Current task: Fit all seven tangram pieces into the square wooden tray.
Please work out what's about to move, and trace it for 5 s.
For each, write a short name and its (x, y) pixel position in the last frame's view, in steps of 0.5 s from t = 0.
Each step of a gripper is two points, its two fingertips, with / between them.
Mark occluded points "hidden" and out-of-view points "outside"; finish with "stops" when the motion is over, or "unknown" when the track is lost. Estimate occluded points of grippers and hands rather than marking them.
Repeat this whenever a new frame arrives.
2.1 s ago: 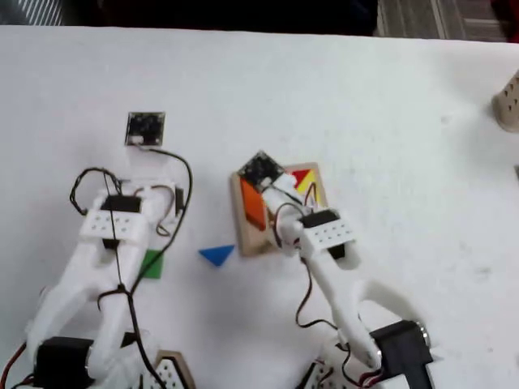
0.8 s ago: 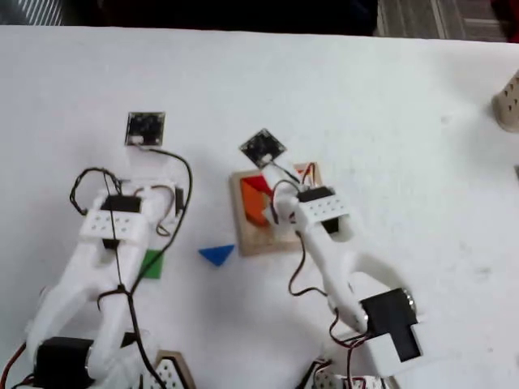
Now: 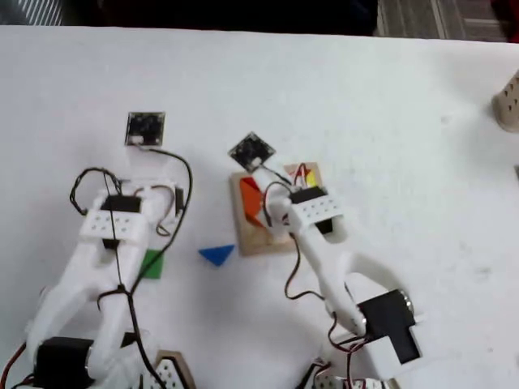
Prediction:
left gripper: (149, 207)/(161, 207) (149, 207)/(161, 207) (149, 207)/(161, 207) (144, 207)/(156, 207) (127, 218)/(150, 227) (112, 242)/(152, 265) (121, 256)/(161, 272) (141, 254)/(177, 259) (165, 242)/(197, 251) (190, 230)/(217, 242) (234, 220)/(255, 237)
right gripper: (256, 218)/(264, 213) (256, 224)/(264, 219) (264, 224)/(272, 220) (296, 231)/(305, 227) (324, 230)/(333, 228) (324, 231)/(333, 229) (324, 231)/(333, 229) (328, 232)/(337, 229) (336, 233)/(345, 231) (345, 234)/(354, 233) (355, 237)/(364, 236)

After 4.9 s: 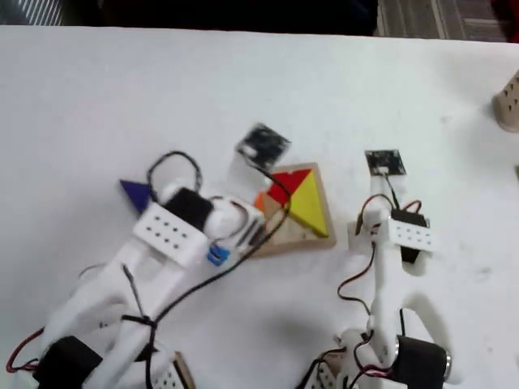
left gripper: (224, 221)/(246, 238) (273, 216)/(294, 234) (255, 207)/(281, 227) (195, 218)/(223, 229) (187, 222)/(201, 226) stops
right gripper: (354, 237)/(362, 236) (359, 238)/(368, 238) (359, 238)/(368, 238) (356, 236)/(364, 236) (331, 224)/(340, 223) (293, 209)/(302, 206) (291, 212)/(300, 209) (288, 222)/(297, 218) (272, 236)/(280, 231) (270, 236)/(278, 231) (285, 234)/(293, 230)

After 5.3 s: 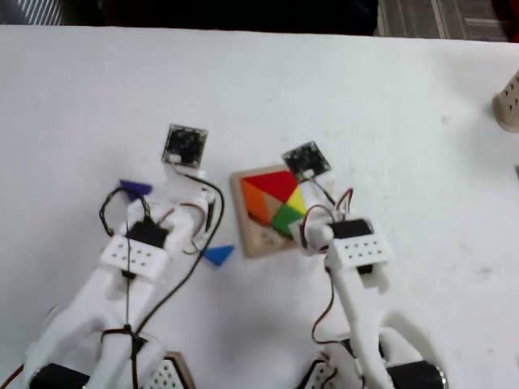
left gripper: (187, 222)/(200, 225) (187, 222)/(200, 225) (169, 218)/(181, 220) (158, 218)/(171, 219) (178, 230)/(189, 234) (198, 242)/(208, 250) (204, 248)/(211, 259) (210, 245)/(216, 269) (217, 243)/(220, 268) (218, 239)/(224, 258) (217, 232)/(229, 248)
right gripper: (295, 233)/(304, 229) (281, 231)/(289, 226) (299, 231)/(308, 227) (316, 233)/(325, 229) (333, 241)/(342, 238) (350, 249)/(359, 247) (354, 251)/(362, 249) stops

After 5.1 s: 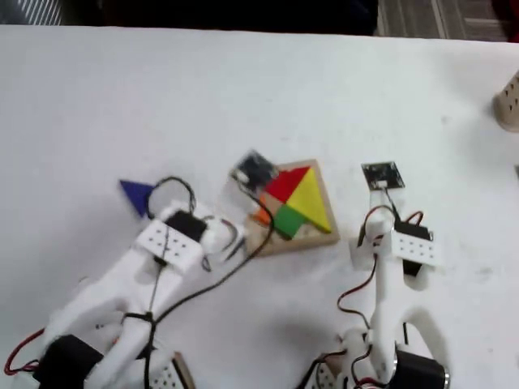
small light blue triangle: hidden hidden (274, 257) (275, 256) (275, 255) (278, 258) (283, 267) (289, 273) hidden hidden hidden
left gripper: (217, 231)/(230, 246) (236, 222)/(254, 229) (277, 221)/(310, 230) (247, 250)/(277, 273) (252, 252)/(278, 277) (265, 254)/(284, 276) (272, 259)/(288, 283) (280, 269)/(290, 297) (273, 277)/(277, 321) (273, 260)/(290, 291) (275, 256)/(303, 282)
right gripper: (354, 251)/(363, 250) (364, 253)/(373, 252) (378, 255)/(387, 255) stops

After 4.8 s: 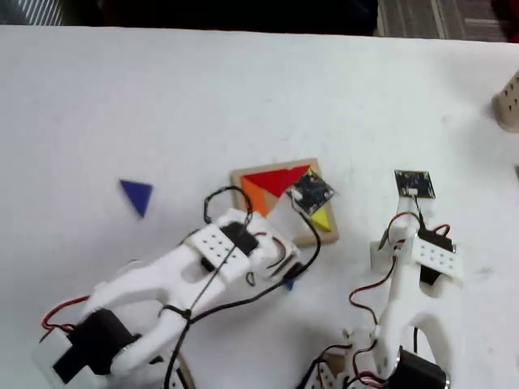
small light blue triangle: (288, 276) hidden hidden hidden hidden hidden (317, 212) (317, 212) (317, 212) (315, 213) (306, 216)
left gripper: (273, 250)/(297, 273) (279, 259)/(306, 284) (284, 260)/(304, 280) (286, 258)/(301, 273) (288, 222)/(310, 222) (289, 215)/(316, 210) (267, 211)/(300, 205) (205, 203)/(240, 197) (190, 205)/(202, 203) stops
right gripper: (375, 256)/(384, 256) (375, 256)/(384, 256) (375, 256)/(384, 256) (375, 256)/(384, 256) (375, 256)/(384, 256) (375, 256)/(384, 256) (374, 255)/(383, 255) (364, 244)/(373, 244) (338, 215)/(347, 215) (323, 214)/(332, 214) (309, 217)/(318, 215)

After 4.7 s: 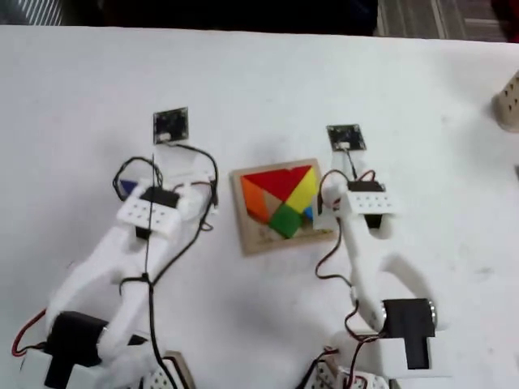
small light blue triangle: (314, 213) (305, 216) (303, 217) (301, 219) (300, 221) (304, 227) (306, 231) hidden hidden hidden hidden
left gripper: (191, 205)/(202, 203) (191, 205)/(202, 203) (191, 205)/(202, 203) (191, 205)/(202, 203) (191, 205)/(202, 203) (191, 205)/(202, 203) (191, 205)/(202, 203) (169, 200)/(181, 197) (134, 194)/(164, 186) (121, 195)/(162, 183) (124, 199)/(163, 186)
right gripper: (317, 214)/(326, 213) (308, 217)/(317, 216) (307, 205)/(315, 204) (306, 203)/(315, 201) (309, 211)/(318, 208) (301, 208)/(310, 206) (291, 209)/(300, 207) (279, 220)/(288, 217) (281, 224)/(290, 220) (286, 224)/(295, 220) (287, 224)/(296, 220)

